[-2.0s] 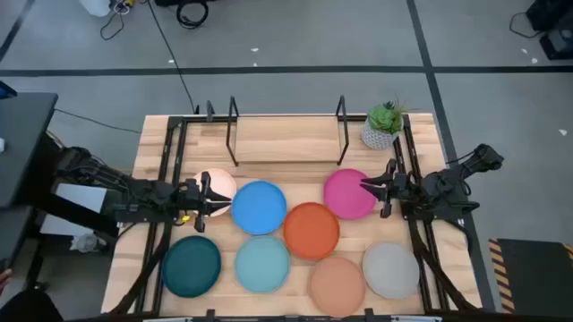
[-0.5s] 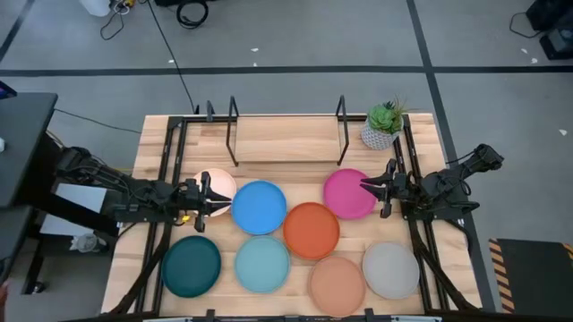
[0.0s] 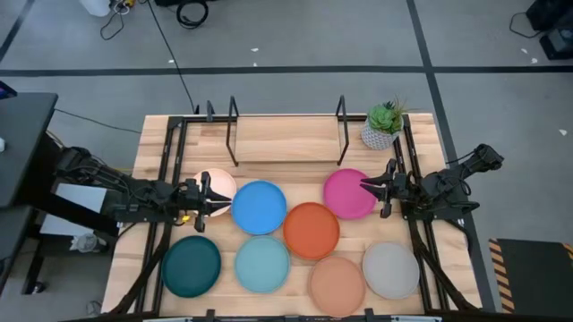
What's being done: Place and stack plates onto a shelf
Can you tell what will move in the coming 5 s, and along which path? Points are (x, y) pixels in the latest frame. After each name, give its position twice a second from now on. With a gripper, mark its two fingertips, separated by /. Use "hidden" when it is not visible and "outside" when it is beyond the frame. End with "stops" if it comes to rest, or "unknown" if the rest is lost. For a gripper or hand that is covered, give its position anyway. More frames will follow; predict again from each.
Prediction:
magenta plate: (350, 193) (350, 193) (350, 193) (350, 193) (350, 193) (350, 193) (350, 193) (352, 193) (359, 192) (340, 193) (310, 174)
robot's right gripper: (359, 184)/(360, 180) (359, 184)/(360, 180) (359, 184)/(360, 180) (363, 180)/(364, 176) (352, 201)/(351, 197) (342, 220)/(342, 216) (346, 223)/(346, 213) (354, 220)/(355, 214) (359, 216)/(359, 216) (347, 218)/(347, 218) (318, 201)/(318, 200)

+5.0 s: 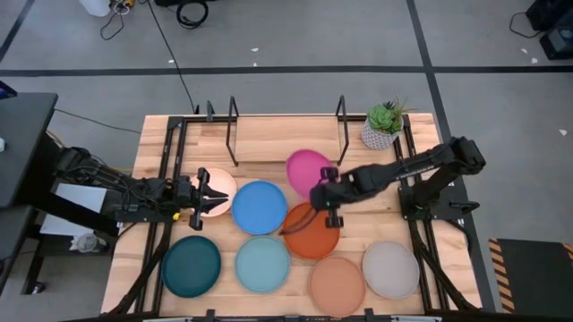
magenta plate: (310, 174) (306, 147) (313, 141) (315, 138) stops
robot's right gripper: (318, 201)/(318, 200) (314, 173)/(314, 172) (319, 164)/(319, 164) (318, 163)/(318, 161) (317, 159)/(316, 158) (315, 160)/(315, 158) (301, 185)/(299, 178) (289, 220)/(286, 213) (276, 230)/(273, 224) (277, 230)/(275, 225) (277, 229)/(277, 228)

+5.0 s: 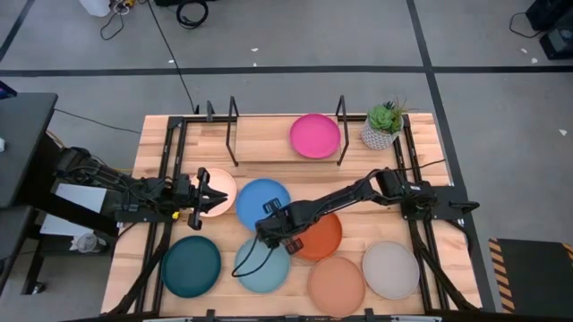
blue plate: (263, 206) (274, 187) (289, 151) (305, 128) (314, 131) stops
robot's right gripper: (277, 229)/(277, 228) (280, 216)/(279, 216) (291, 180)/(291, 179) (299, 154)/(299, 153) (304, 152)/(304, 151) (303, 155)/(305, 152) (298, 162)/(300, 157) (296, 212)/(295, 206) (298, 258)/(297, 252) (332, 252)/(330, 246) (347, 249)/(344, 243)

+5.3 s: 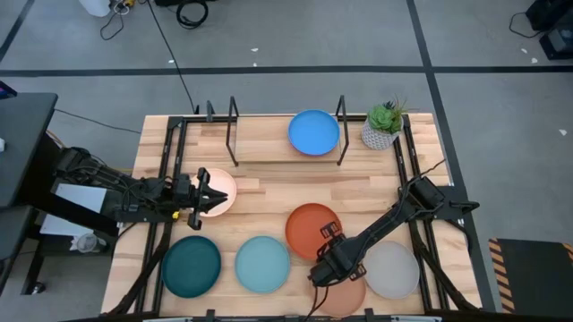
orange plate: (314, 232) (315, 228) (317, 224) (309, 207) (304, 181) (304, 143) (309, 127) (312, 129) stops
robot's right gripper: (344, 249)/(341, 244) (344, 246)/(340, 241) (339, 242)/(339, 242) (327, 234)/(326, 234) (323, 200)/(323, 200) (319, 162)/(318, 162) (322, 150)/(321, 148) (319, 155)/(319, 149) (323, 159)/(323, 153) (308, 205)/(307, 199) (296, 256)/(293, 251)

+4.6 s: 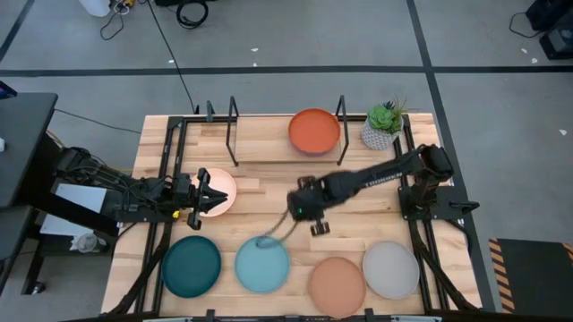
salmon plate: (337, 287) (337, 287) (337, 287) (338, 288) (332, 258) (328, 237) (327, 233) (327, 233) (321, 231) (295, 212) (276, 183)
robot's right gripper: (305, 215)/(304, 209) (296, 262)/(293, 257) (312, 264)/(309, 259) (328, 259)/(326, 254) (328, 252)/(327, 247) (320, 215)/(319, 210) (327, 265)/(325, 260) (338, 261)/(336, 256) (339, 257)/(338, 255) (311, 238)/(311, 237) (285, 200)/(285, 200)

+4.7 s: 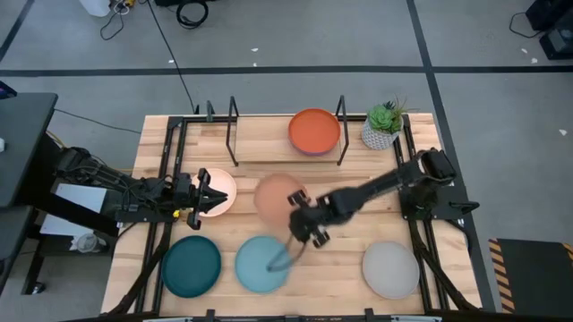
salmon plate: (280, 199) (273, 173) (266, 146) (264, 139) stops
robot's right gripper: (296, 222)/(296, 221) (282, 187)/(281, 187) (273, 165)/(273, 164) (273, 161)/(273, 161) (274, 156)/(274, 155) (276, 155)/(275, 152) (274, 157)/(274, 154) (293, 133)/(294, 130) (293, 144)/(294, 141) (285, 163)/(285, 159) (290, 238)/(287, 235)

